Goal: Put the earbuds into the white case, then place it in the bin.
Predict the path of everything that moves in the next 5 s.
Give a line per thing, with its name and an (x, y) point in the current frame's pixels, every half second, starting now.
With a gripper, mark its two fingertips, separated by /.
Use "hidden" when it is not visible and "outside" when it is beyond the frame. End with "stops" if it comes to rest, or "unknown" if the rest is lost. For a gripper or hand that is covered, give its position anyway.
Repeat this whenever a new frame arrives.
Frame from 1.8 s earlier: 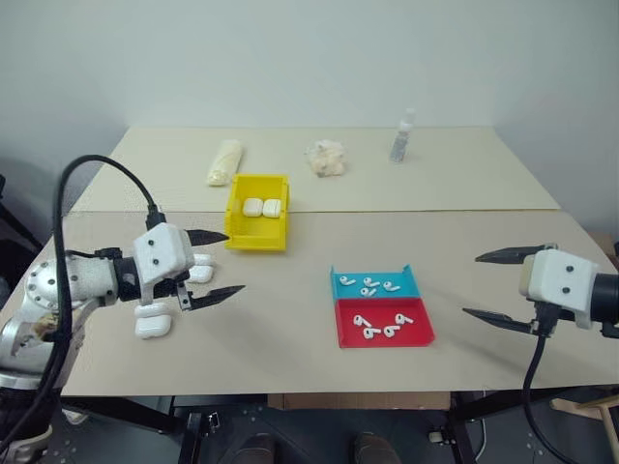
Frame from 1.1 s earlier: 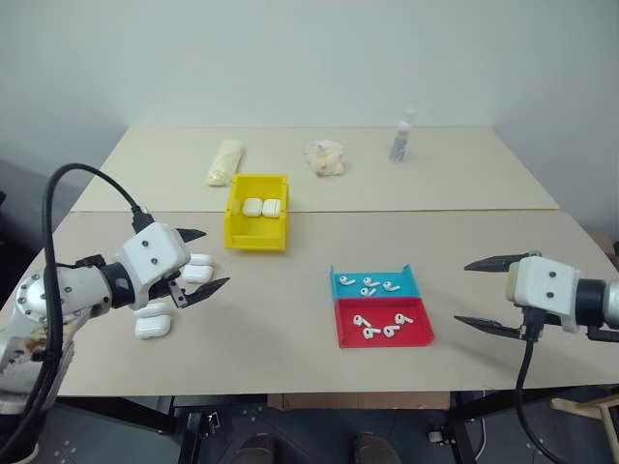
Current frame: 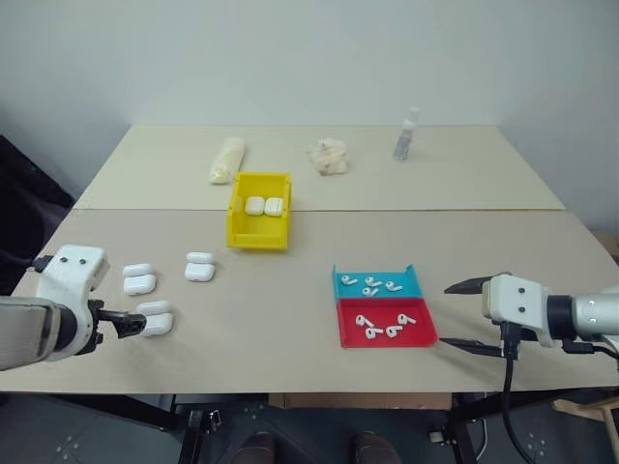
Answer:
white earbud charging case: (153, 321) (153, 321) (153, 321) (153, 321) (154, 320) (155, 319) (161, 310) (212, 275) (279, 260) (293, 275) (289, 284)
left gripper: (104, 276)/(146, 323) (118, 300)/(166, 322) (132, 308)/(178, 313) (135, 312)/(181, 315) (136, 315)/(180, 317) (137, 318)/(178, 319) (143, 310)/(180, 316) (200, 270)/(230, 293) (271, 252)/(297, 279) (284, 263)/(311, 296) (280, 270)/(307, 304)
right gripper: (443, 291)/(438, 338) (450, 301)/(444, 348) (453, 303)/(447, 350) (453, 304)/(448, 352) (453, 305)/(447, 353) (453, 306)/(447, 354) (454, 304)/(447, 351) (454, 284)/(452, 334) (437, 277)/(446, 329) (406, 287)/(417, 331) (399, 296)/(405, 326)

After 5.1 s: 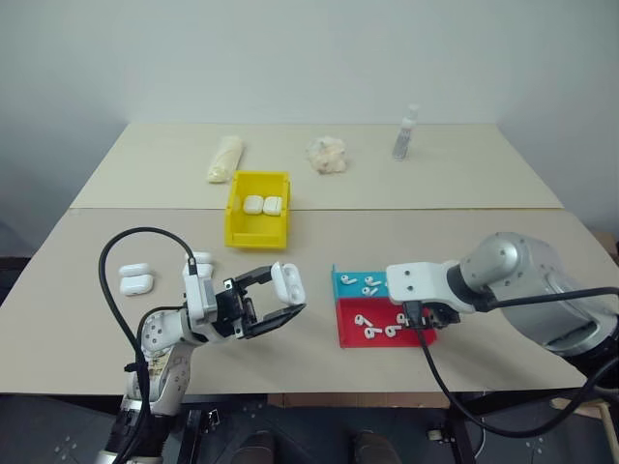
white earbud charging case: (288, 284) (289, 283) (290, 284) (291, 284) (290, 285) (291, 285) (291, 285) (298, 267) (309, 260) (315, 263) (316, 265)
white earbud: (403, 319) (403, 319) (403, 319) (403, 319) hidden hidden hidden (396, 249) (382, 206) (346, 219) (328, 237)
left gripper: (280, 271)/(307, 304) (280, 271)/(307, 304) (282, 271)/(308, 304) (282, 271)/(308, 304) (282, 271)/(308, 304) (282, 272)/(308, 305) (282, 272)/(308, 305) (289, 254)/(317, 291) (298, 246)/(330, 289) (304, 248)/(336, 294) (305, 251)/(337, 295)
right gripper: (399, 298)/(404, 326) (399, 304)/(404, 327) (399, 306)/(403, 327) (399, 308)/(402, 328) (399, 310)/(402, 327) (399, 315)/(401, 324) (399, 315)/(401, 324) (395, 253)/(392, 267) (375, 195)/(372, 217) (337, 208)/(337, 230) (320, 227)/(320, 248)

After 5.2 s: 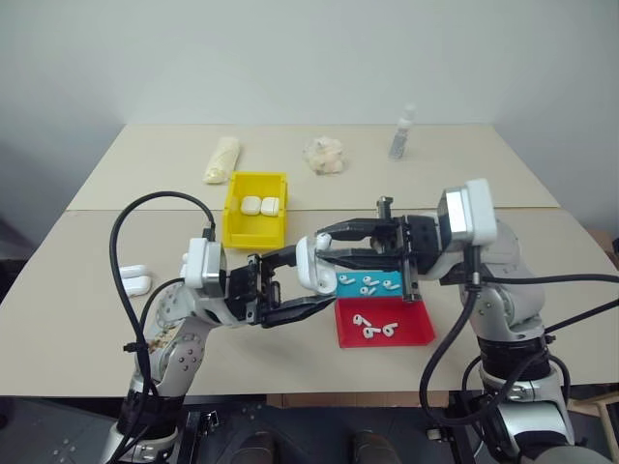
white earbud charging case: (316, 266) (315, 270) (286, 291) (289, 303) (289, 304) (289, 304) (287, 305) (288, 306) (290, 307) (295, 296) (316, 256)
white earbud: (323, 244) (322, 256) (290, 280) (292, 292) (293, 293) (292, 293) (290, 295) (291, 295) (292, 296) (298, 285) (319, 245)
white earbud: (391, 286) (391, 286) (391, 286) (391, 286) (391, 286) (391, 286) (391, 286) (391, 286) (390, 284) (388, 266) (387, 219)
left gripper: (306, 251)/(338, 296) (306, 254)/(336, 300) (280, 278)/(301, 313) (282, 289)/(303, 325) (282, 290)/(303, 326) (282, 290)/(302, 326) (280, 292)/(301, 328) (281, 292)/(301, 328) (283, 292)/(303, 328) (288, 282)/(310, 318) (306, 246)/(334, 282)
right gripper: (315, 233)/(315, 254) (315, 226)/(318, 268) (370, 208)/(368, 239) (381, 249)/(387, 271) (383, 265)/(391, 285) (382, 273)/(389, 292) (381, 276)/(387, 290) (384, 278)/(389, 290) (385, 277)/(389, 286) (383, 260)/(385, 269) (386, 209)/(381, 225)

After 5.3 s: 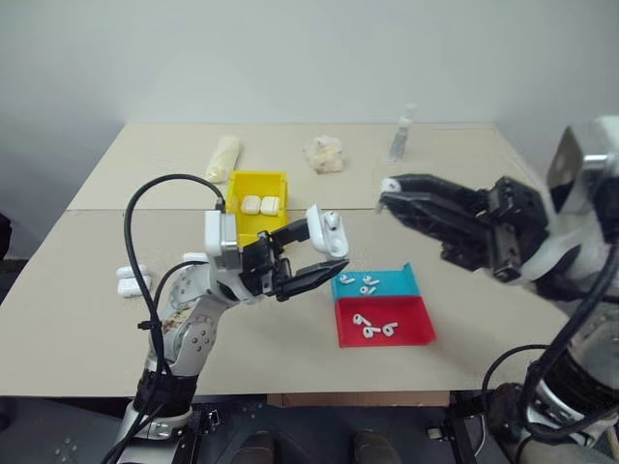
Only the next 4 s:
white earbud charging case: (328, 232) (331, 232) (331, 232) (335, 233) (345, 235) (355, 238) (345, 204) hidden (271, 224)
white earbud: (387, 191) (366, 211) (352, 229) (343, 241) hidden hidden hidden hidden hidden
left gripper: (317, 224)/(349, 260) (321, 225)/(352, 260) (322, 225)/(353, 261) (324, 226)/(355, 261) (333, 225)/(364, 259) (343, 224)/(373, 257) (314, 198)/(342, 219) (247, 206)/(272, 207) (243, 193)/(282, 191)
right gripper: (387, 179)/(379, 198) (366, 197)/(359, 218) (354, 215)/(346, 238) (350, 230)/(342, 256) (347, 225)/(343, 243) (345, 220)/(344, 231) (382, 188)/(381, 193) (418, 201)/(417, 205) (417, 210)/(416, 214)

